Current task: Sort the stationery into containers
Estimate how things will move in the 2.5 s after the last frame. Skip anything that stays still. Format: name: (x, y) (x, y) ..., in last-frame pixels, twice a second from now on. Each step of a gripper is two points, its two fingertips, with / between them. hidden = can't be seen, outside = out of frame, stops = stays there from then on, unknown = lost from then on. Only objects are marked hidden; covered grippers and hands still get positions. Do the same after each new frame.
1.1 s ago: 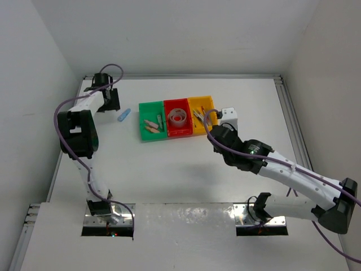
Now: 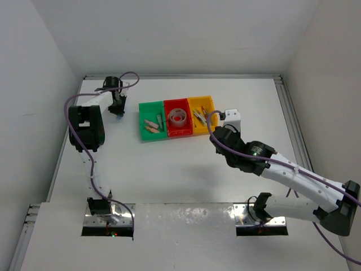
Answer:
blue correction tape: (122, 115) (141, 110) (150, 122) (153, 125) stops
robot's left gripper: (120, 115)/(121, 115) (127, 96)/(130, 96) (149, 123)/(152, 122) (147, 108)/(161, 107) (144, 70)/(162, 78) (114, 82)/(132, 89)
robot's right gripper: (220, 140)/(229, 139) (221, 142)/(230, 141) (223, 143)/(232, 143) (225, 144)/(234, 144) (220, 125)/(238, 126) (254, 112)/(272, 121)

